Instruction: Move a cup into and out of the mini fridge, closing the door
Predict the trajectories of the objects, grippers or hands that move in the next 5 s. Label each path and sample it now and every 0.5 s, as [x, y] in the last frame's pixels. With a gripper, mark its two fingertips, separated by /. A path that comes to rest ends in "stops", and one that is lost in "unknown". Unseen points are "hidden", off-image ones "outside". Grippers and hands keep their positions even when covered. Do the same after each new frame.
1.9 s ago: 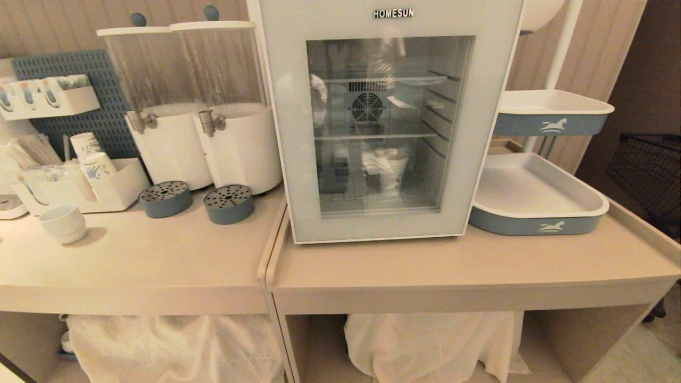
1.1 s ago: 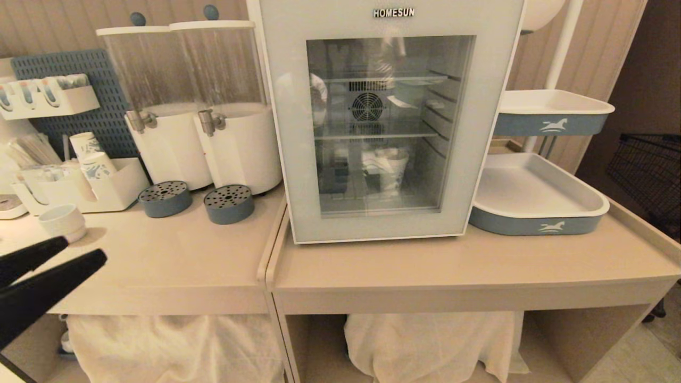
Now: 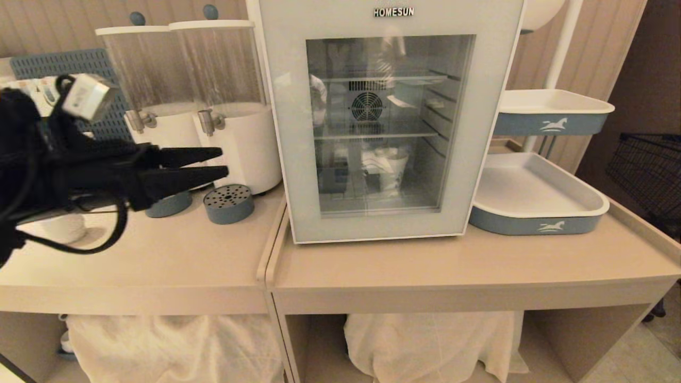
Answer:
robot's left gripper: [216, 153]/[223, 170] [259, 150]/[266, 163] [259, 153]/[259, 167] [277, 152]/[275, 166] [285, 149]/[283, 163] [295, 155]/[294, 168] [300, 164]/[299, 179] [299, 164]/[306, 180] [295, 172]/[292, 186] [290, 169]/[282, 182] [275, 157]/[268, 171]

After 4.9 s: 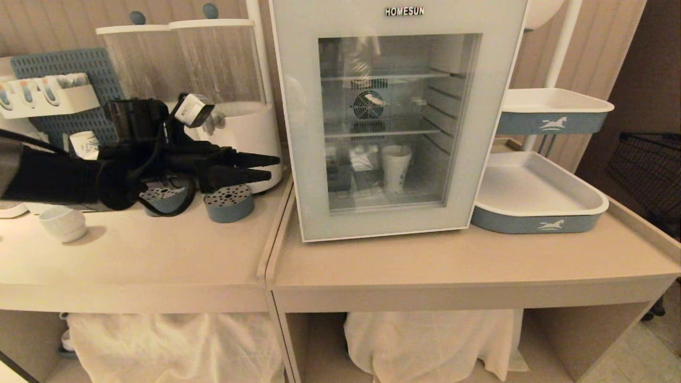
white glass-panel mini fridge door: [395, 114] [395, 114] [395, 114] [397, 115] [399, 117] [402, 120] [413, 127] [434, 139] [455, 149] [461, 152] [467, 155]
robot's left gripper: [277, 160]/[269, 174] [283, 146]/[281, 160] [295, 150]/[295, 164] [297, 158]/[294, 169] [293, 159]/[281, 168] [299, 166]/[285, 176] [316, 175]/[298, 196] [369, 199]/[366, 237] [436, 238]/[461, 305] [499, 283]/outside [535, 325]/outside

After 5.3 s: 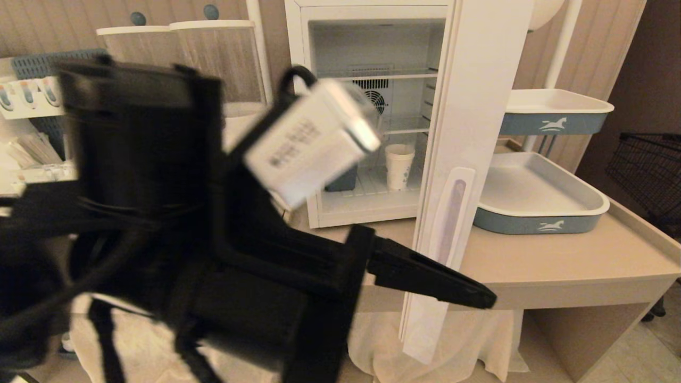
white glass-panel mini fridge door: [468, 155] [468, 155] [468, 155] [468, 155] [478, 158] [516, 166] [551, 170] stops
robot's left gripper: [489, 295]/outside [366, 207]/[384, 364] [380, 192]/[405, 236] [382, 194]/[382, 195] [418, 197]/[419, 198] [454, 225]/[455, 227] [522, 252]/[524, 254] [580, 300]/[583, 303] [566, 323]/[569, 327] [486, 242]/[488, 244] [487, 231]/[489, 233]

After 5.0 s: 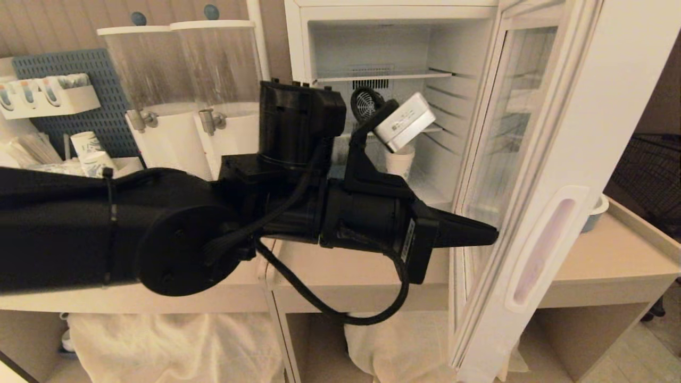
white glass-panel mini fridge door: [552, 170] [567, 174] [579, 177] [586, 179] [583, 179] [579, 179] [577, 179] [577, 179] [577, 179] [575, 178] [552, 160]
robot's left gripper: [487, 231]/[489, 233] [515, 248]/[517, 250] [576, 294]/[579, 296] [570, 317]/[573, 320] [389, 195]/[391, 197] outside outside outside outside stops

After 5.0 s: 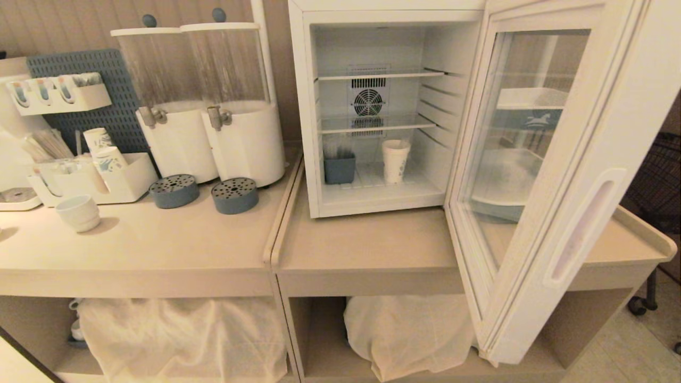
white glass-panel mini fridge door: [552, 160] [537, 147] [551, 147] [592, 151] [619, 150] [638, 152] [653, 158] [668, 163] stops
white paper cup: [396, 161] [393, 155] [402, 154] [436, 153] [470, 152] [498, 155] [521, 159] [544, 163] [552, 165] stops

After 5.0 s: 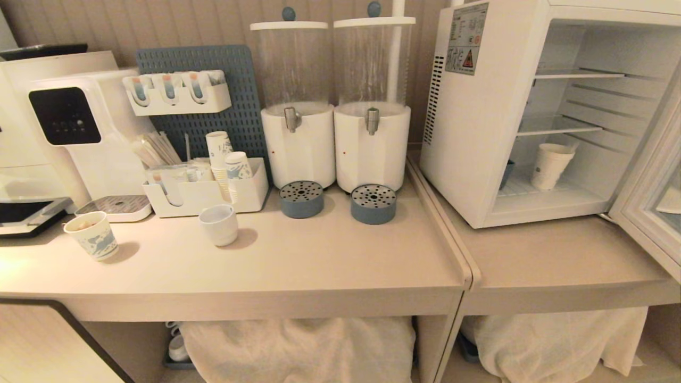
white paper cup: [552, 165] [552, 165] [552, 165] [552, 165] [552, 165] [552, 165] [552, 165] [552, 165] [554, 166] [557, 168] [565, 174]
robot's right gripper: outside [655, 176]/[657, 176] [594, 184]/[595, 184] [567, 192]/[598, 194] [551, 197]/[596, 199] [543, 190]/[591, 193] [536, 189]/[584, 191] [531, 187]/[578, 189] [537, 185]/[568, 187] [542, 189]/[565, 190] [554, 198]/[578, 198]

